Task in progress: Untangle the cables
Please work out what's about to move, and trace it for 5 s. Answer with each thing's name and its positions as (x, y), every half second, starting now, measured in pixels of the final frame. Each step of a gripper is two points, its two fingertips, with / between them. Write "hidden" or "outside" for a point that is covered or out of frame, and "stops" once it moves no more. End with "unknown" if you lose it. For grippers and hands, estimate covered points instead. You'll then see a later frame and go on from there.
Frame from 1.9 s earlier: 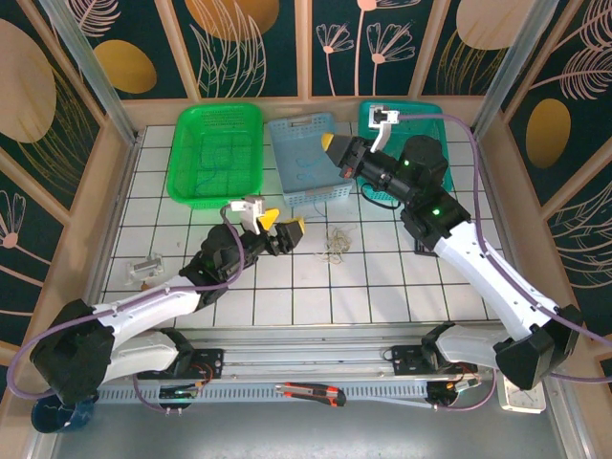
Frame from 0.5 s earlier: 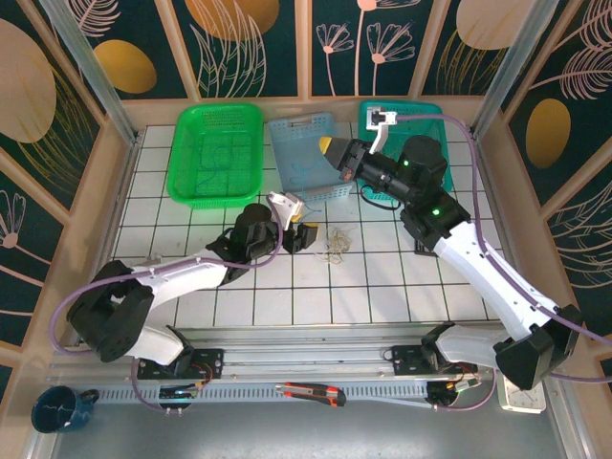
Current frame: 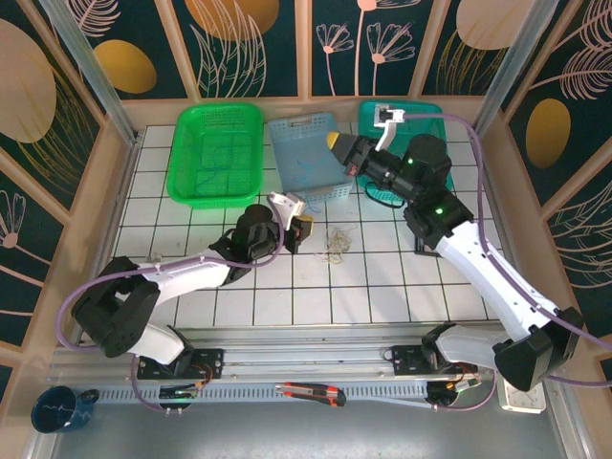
blue cable: (308, 177) (346, 173) (368, 165) (369, 152) (369, 139) (352, 159) (323, 202) (304, 221) (272, 179) (234, 112) (225, 109)
robot's left gripper: (311, 220)/(311, 220) (296, 248)/(296, 248) (292, 254)/(292, 254) (290, 254)/(290, 254) (279, 247)/(297, 256) (294, 191)/(317, 209) (315, 179)/(329, 195) (316, 184)/(316, 184) (261, 101)/(262, 101) (228, 47)/(228, 47) (220, 43)/(220, 43)
robot's right gripper: (330, 136)/(330, 136) (413, 101)/(413, 101) (442, 94)/(442, 95) (428, 95)/(428, 95) (380, 99)/(380, 99) (350, 117)/(350, 117) (306, 148)/(307, 148) (298, 155)/(299, 154) (328, 147)/(345, 143) (344, 168)/(362, 167) (345, 194)/(364, 195)

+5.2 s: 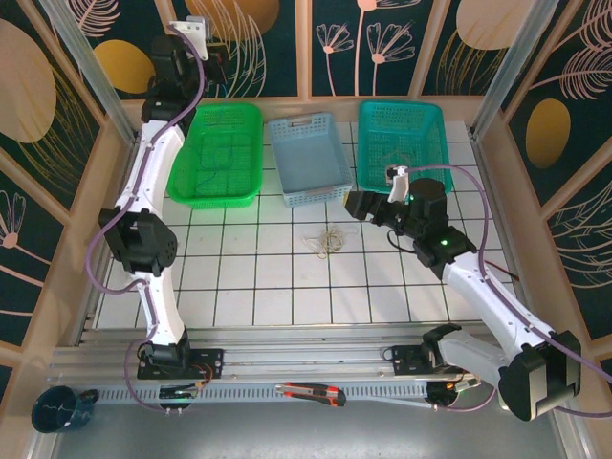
blue cable: (220, 114) (222, 134) (224, 154) stops
white cable: (324, 243) (324, 243) (324, 243) (323, 244) (323, 256) (312, 262) stops
orange-yellow cable: (330, 244) (330, 244) (330, 244) (330, 245) (328, 258) (325, 264) stops
white cable: (333, 241) (333, 241) (333, 241) (333, 241) (332, 255) (332, 261) stops
tangle of thin yellow and white cables: (331, 242) (331, 242) (331, 242) (330, 243) (330, 256) (331, 261) stops
robot's left gripper: (221, 47)/(221, 47) (220, 126)/(224, 126) (205, 107)/(235, 106) (221, 150)/(246, 144) (235, 187)/(256, 180) (237, 187)/(257, 180) (240, 202)/(259, 194) stops
robot's right gripper: (346, 196)/(365, 198) (349, 199)/(368, 201) (346, 210)/(365, 213) (321, 232)/(340, 232) (314, 247)/(330, 247) (318, 224)/(334, 223) (313, 241)/(324, 239) (296, 253)/(305, 249) (299, 259)/(306, 255) stops

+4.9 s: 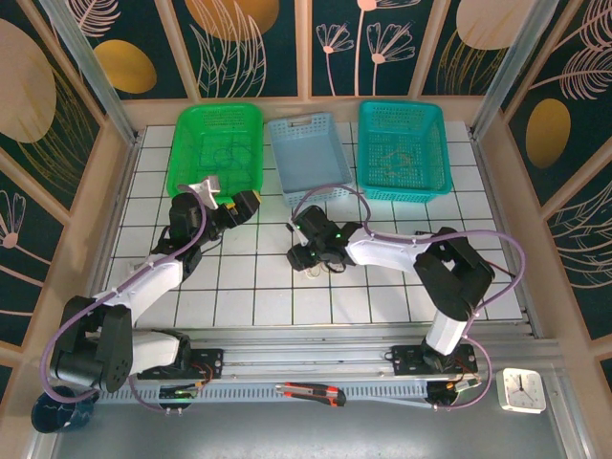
white cable: (313, 265) (312, 262) (314, 244) (319, 220) (320, 217) (322, 214) (328, 211) (333, 212) (335, 210) (326, 200) (298, 186)
orange-yellow cable: (323, 267) (325, 266) (328, 260) (331, 256) (334, 257) stops
robot's left gripper: (238, 205)/(257, 195) (238, 204)/(257, 195) (241, 204)/(260, 196) (276, 223)/(288, 218) (306, 226)/(313, 225) (319, 224)/(324, 224) (324, 220)/(324, 220) (315, 227)/(316, 227) (303, 232)/(303, 232) (275, 225)/(275, 225) (248, 165)/(249, 165)
robot's right gripper: (294, 259)/(307, 251) (300, 263)/(303, 261) (297, 236)/(297, 236) (320, 205)/(320, 205) (320, 207)/(320, 207) (320, 208)/(320, 208) (327, 205)/(327, 205) (349, 194)/(350, 194) (382, 182)/(382, 182) (387, 181)/(387, 181) (361, 202)/(361, 202)

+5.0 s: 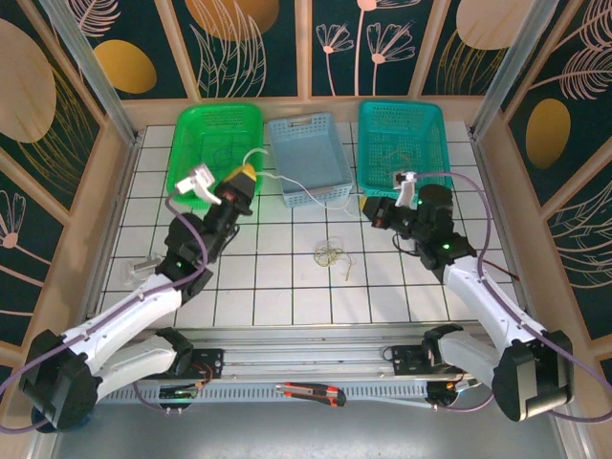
white cable: (298, 186) (300, 153) (315, 137) (315, 130) (315, 123) (318, 147) (319, 163) stops
orange-yellow cable: (338, 259) (338, 259) (338, 259) (338, 259) (338, 259) (338, 259) (338, 259) (338, 259) (336, 259) (333, 254) (328, 239)
robot's left gripper: (249, 167)/(249, 167) (266, 104)/(266, 104) (294, 71)/(294, 71) (308, 40)/(308, 40) (309, 66)/(309, 66) (299, 105)/(316, 107) (279, 108)/(310, 113) (266, 156)/(294, 158) (259, 170)/(284, 169) (258, 180)/(283, 178) (269, 189)/(290, 193)
robot's right gripper: (361, 201)/(362, 201) (348, 227)/(348, 227) (343, 214)/(345, 214) (346, 194)/(360, 197) (366, 187)/(380, 191) (369, 189)/(384, 193) (364, 194)/(379, 199) (344, 247)/(360, 248) (338, 274)/(352, 274) (342, 253)/(342, 253) (341, 195)/(342, 195)

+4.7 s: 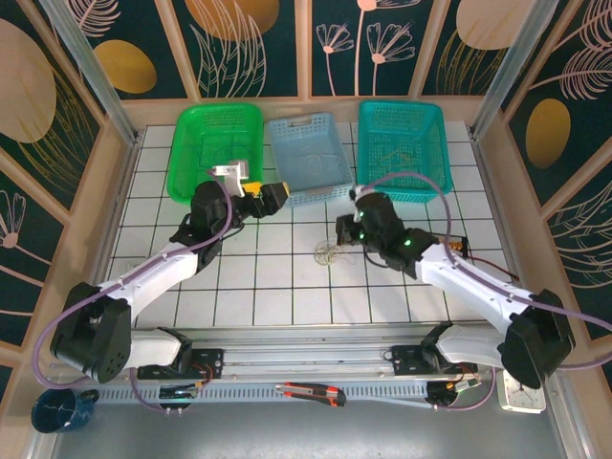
orange-yellow cable: (332, 251) (326, 232) (320, 213) (314, 194) (327, 175) (359, 151) (397, 139) (401, 150) (398, 157) stops
robot's left gripper: (261, 184)/(285, 184) (273, 197)/(293, 202) (297, 217)/(316, 227) (311, 215)/(330, 226) (314, 219)/(328, 225) (303, 220)/(321, 229) (292, 215)/(312, 225) (287, 212)/(308, 221) (284, 211)/(306, 218) (281, 220)/(303, 224) (297, 227)/(316, 233)
robot's right gripper: (339, 223)/(340, 223) (335, 192)/(336, 192) (329, 188)/(330, 188) (322, 180)/(323, 180) (322, 163)/(322, 163) (375, 131)/(375, 131) (415, 117)/(416, 117) (408, 112)/(419, 121) (389, 131)/(401, 138) (348, 211)/(360, 214) (353, 234)/(365, 237)

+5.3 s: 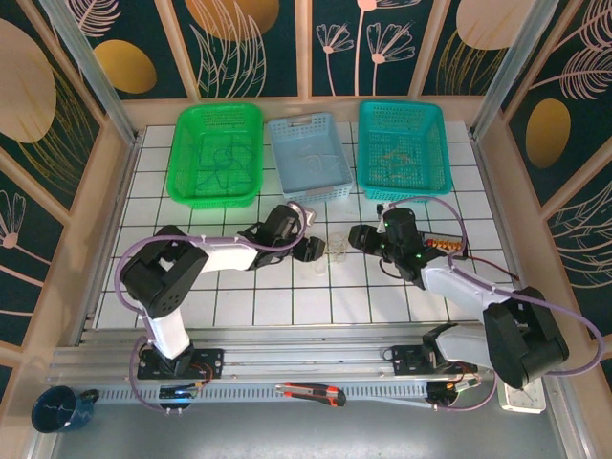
white cable: (334, 246) (334, 246) (333, 246) (330, 236) (327, 220) (324, 201) (330, 170) (334, 146) (333, 137) (327, 148) (323, 159)
robot's left gripper: (305, 239)/(321, 245) (307, 240)/(321, 246) (318, 240)/(318, 240) (324, 207)/(324, 207) (323, 189)/(323, 189) (321, 162)/(322, 162) (318, 133)/(318, 134) (316, 89)/(316, 89) (322, 80)/(322, 80) (312, 97)/(312, 98) (291, 106)/(320, 109)
robot's right gripper: (352, 233)/(364, 236) (348, 232)/(360, 235) (340, 233)/(352, 236) (339, 238)/(339, 238) (340, 241)/(340, 241) stops

